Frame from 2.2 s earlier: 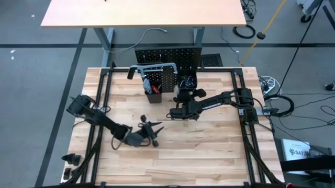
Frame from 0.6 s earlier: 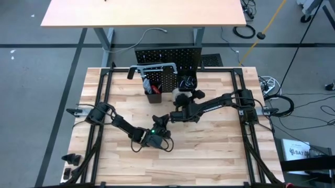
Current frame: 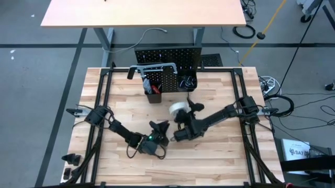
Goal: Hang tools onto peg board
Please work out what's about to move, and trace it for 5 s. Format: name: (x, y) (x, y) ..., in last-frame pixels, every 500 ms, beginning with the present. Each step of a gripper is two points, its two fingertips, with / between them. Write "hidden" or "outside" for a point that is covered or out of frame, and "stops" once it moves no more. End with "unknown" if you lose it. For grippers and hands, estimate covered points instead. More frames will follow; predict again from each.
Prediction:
white tape roll: (178, 109) (179, 117) (180, 121) (182, 131) (182, 134) (182, 137) (185, 146) (187, 154) stops
robot's left gripper: (168, 121)/(169, 123) (166, 129)/(169, 133) (171, 123)/(174, 128) (166, 128)/(170, 136) (166, 128)/(170, 136) (168, 126)/(172, 134) (173, 135)/(175, 144) (175, 144)/(175, 153) (179, 149)/(178, 157) (184, 152)/(184, 159) (186, 146)/(187, 152)
robot's right gripper: (180, 102)/(187, 97) (179, 111)/(187, 105) (179, 112)/(186, 106) (181, 123)/(186, 115) (181, 128)/(185, 120) (183, 144)/(186, 134) (191, 142)/(195, 132) (193, 143)/(197, 133) (196, 139)/(201, 129) stops

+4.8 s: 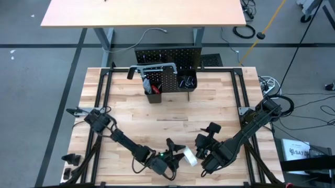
white tape roll: (190, 156) (187, 155) (185, 152) (180, 125) (177, 97) (181, 95) (184, 126) (183, 147) (183, 147) (182, 146) (181, 146)
robot's left gripper: (185, 147)/(186, 153) (185, 144)/(185, 149) (185, 145)/(185, 146) (177, 120)/(177, 121) (175, 93)/(175, 94) (178, 88)/(179, 89) (185, 124)/(186, 125) (181, 140)/(182, 140) (182, 139)/(183, 140) (183, 145)/(183, 146) (181, 151)/(180, 156)
robot's right gripper: (196, 139)/(201, 129) (200, 136)/(206, 127) (207, 136)/(214, 127) (207, 136)/(214, 127) (209, 136)/(214, 127) (216, 126)/(222, 117) (209, 131)/(215, 122) (198, 134)/(203, 126) (196, 130)/(196, 130) (199, 131)/(199, 131) (202, 130)/(202, 130)

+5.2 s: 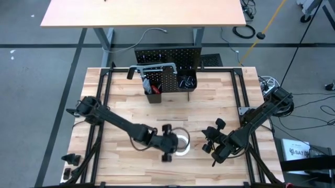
white tape roll: (180, 145) (180, 146) (181, 146) (181, 147) (180, 146) (177, 145) (180, 134) (180, 114) (181, 105) (182, 105) (179, 101)
robot's left gripper: (178, 141)/(178, 148) (173, 130)/(176, 137) (174, 133)/(177, 140) (175, 136)/(178, 144) (175, 135)/(177, 141) (176, 136)/(177, 138) (181, 125)/(181, 127) (182, 108)/(181, 110) (182, 97)/(182, 99) (187, 106)/(186, 107) (181, 97)/(181, 98)

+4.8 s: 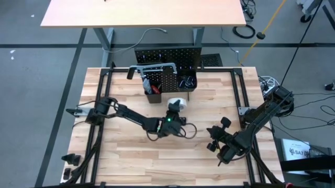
white tape roll: (177, 104) (181, 96) (182, 94) (181, 93) (181, 91) (181, 90) (181, 89) (181, 89) (182, 89) (179, 87) (179, 87)
robot's left gripper: (179, 101)/(179, 102) (182, 92)/(182, 93) (182, 89)/(182, 90) (182, 86)/(182, 88) (181, 84)/(181, 87) (181, 84)/(181, 86) (182, 82)/(183, 84) (181, 83)/(181, 85) stops
robot's right gripper: (207, 129)/(207, 129) (207, 128)/(207, 128) (207, 128)/(207, 128) (207, 128)/(207, 128) (207, 128)/(207, 128) (207, 128)/(207, 128) (207, 128)/(207, 128) (206, 129)/(206, 129) (206, 129)/(206, 129) (203, 123)/(203, 123) (206, 117)/(206, 117)

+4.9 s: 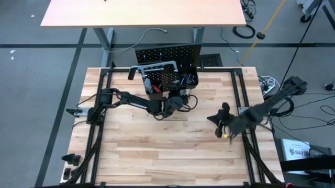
robot's left gripper: (179, 82)/(179, 84) (180, 82)/(180, 85) (179, 81)/(180, 84) (179, 81)/(180, 84) (180, 81)/(180, 84) (182, 86)/(182, 88) (181, 84)/(181, 87) (182, 90)/(182, 93) (181, 99)/(182, 101) (163, 102)/(166, 104) (146, 100)/(149, 102)
robot's right gripper: (207, 119)/(207, 119) (203, 106)/(203, 106) (193, 98)/(193, 98) (183, 93)/(183, 93) (185, 87)/(185, 87) (185, 86)/(185, 86) (185, 83)/(185, 83) (185, 83)/(185, 83) (183, 86)/(183, 86) (188, 91)/(188, 91) (198, 79)/(198, 79)

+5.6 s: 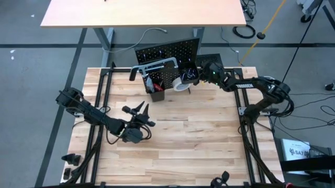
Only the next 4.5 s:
robot's left gripper: (145, 101)/(148, 104) (145, 102)/(148, 105) (145, 103)/(148, 105) (145, 103)/(148, 106) (148, 106)/(151, 109) (149, 103)/(151, 108) (143, 93)/(145, 98) (141, 96)/(142, 101) (138, 100)/(139, 104) (134, 100)/(135, 104)
robot's right gripper: (193, 70)/(193, 70) (191, 73)/(191, 73) (189, 80)/(189, 80) (197, 76)/(197, 76) (201, 88)/(201, 88) (193, 100)/(193, 100) (191, 102)/(191, 102) (191, 104)/(191, 104) (194, 105)/(194, 105) (201, 105)/(201, 105)

